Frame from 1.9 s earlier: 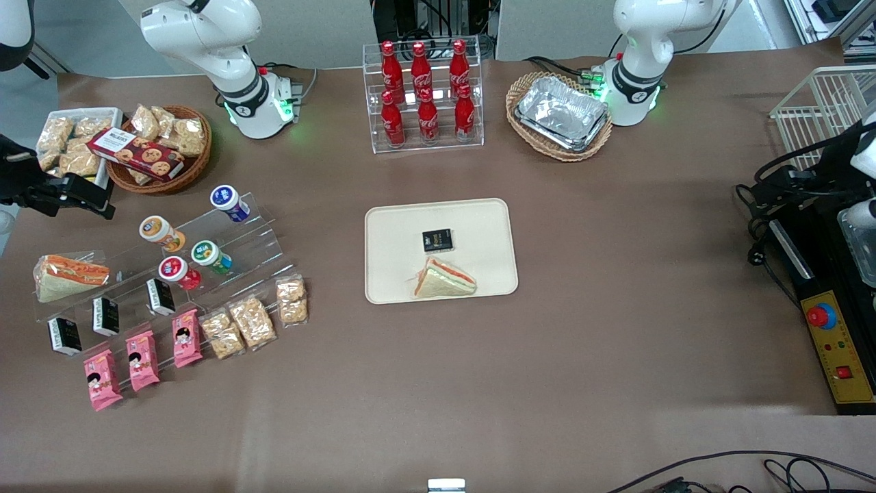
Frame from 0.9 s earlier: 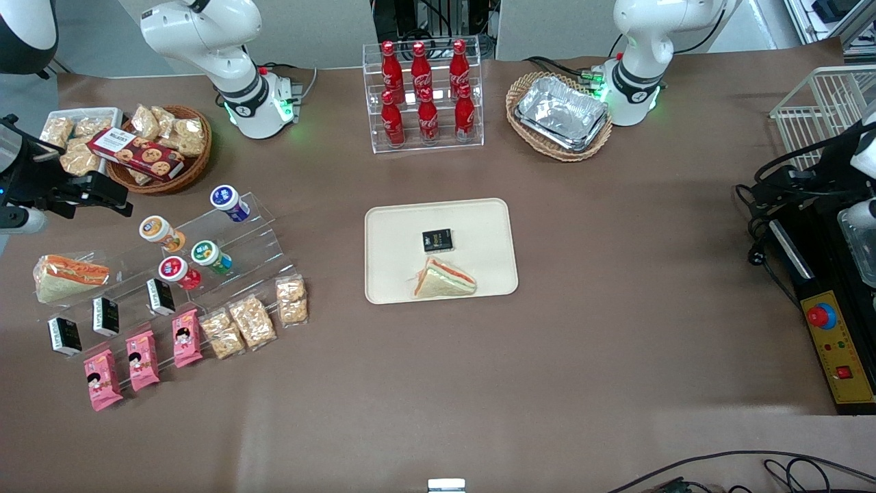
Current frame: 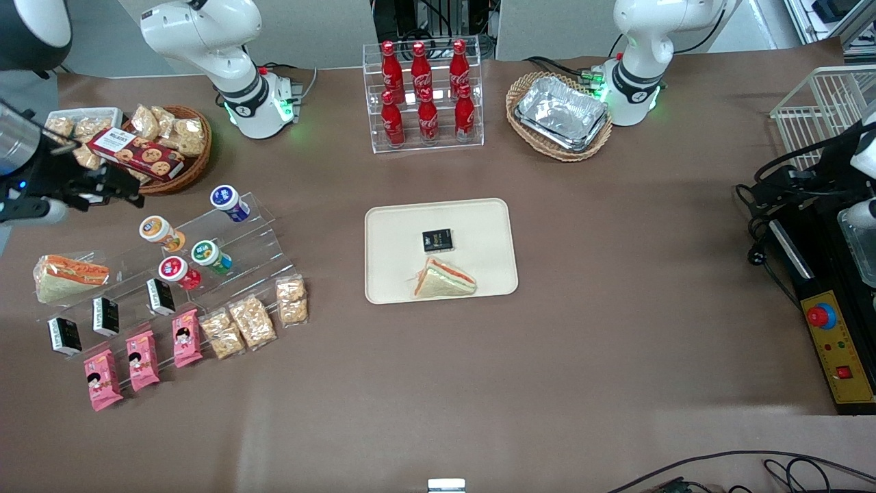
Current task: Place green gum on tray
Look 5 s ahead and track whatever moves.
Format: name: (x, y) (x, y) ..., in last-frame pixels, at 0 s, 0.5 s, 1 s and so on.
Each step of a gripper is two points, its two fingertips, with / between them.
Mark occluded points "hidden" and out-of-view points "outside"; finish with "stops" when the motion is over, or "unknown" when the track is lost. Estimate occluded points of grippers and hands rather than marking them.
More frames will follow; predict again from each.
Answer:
gripper: (92, 207)/(142, 204) (103, 181)/(152, 175) (123, 197)/(171, 191) (143, 211)/(186, 210) (166, 225)/(205, 230) (180, 239)/(214, 247) (188, 240)/(219, 252) (195, 241)/(226, 254) (194, 241)/(226, 253) (183, 232)/(217, 243) (148, 203)/(185, 216)

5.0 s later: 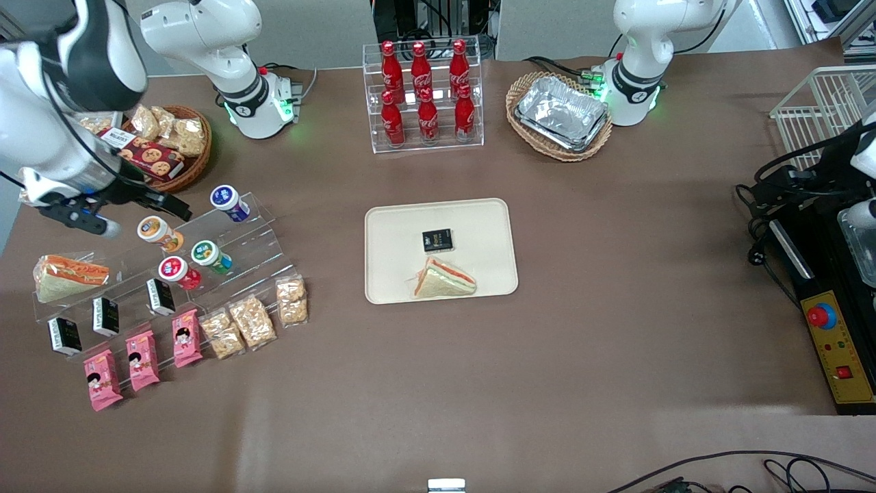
green gum bottle: (211, 255) (211, 255) (211, 255) (211, 255) (211, 255) (211, 255) (211, 255) (211, 255) (210, 253) (203, 240) (196, 227)
gripper: (151, 204)/(187, 217) (143, 196)/(173, 220) (166, 217)/(192, 243) (188, 233)/(211, 257) (193, 237)/(215, 261) (196, 238)/(218, 262) (199, 241)/(219, 263) (204, 246)/(217, 261) (204, 247)/(218, 262) (179, 229)/(197, 243) (178, 211)/(202, 223)

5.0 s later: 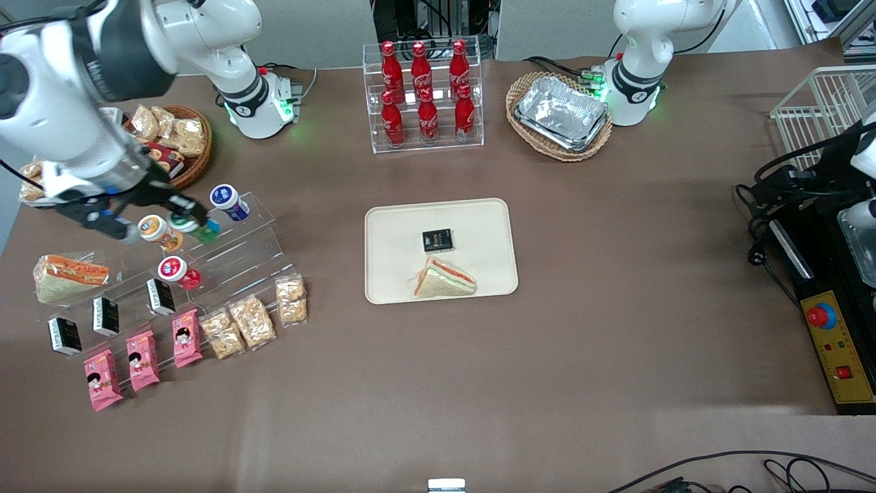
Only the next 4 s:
green gum bottle: (196, 226) (294, 205) (377, 203) (388, 210) (399, 218) (405, 222) stops
gripper: (182, 211)/(207, 221) (280, 177)/(309, 176) (363, 200)/(388, 196) (390, 222)/(412, 218) (392, 219)/(414, 214) (386, 219)/(420, 213) (356, 204)/(396, 200) (253, 217)/(301, 219) (91, 225)/(142, 226)

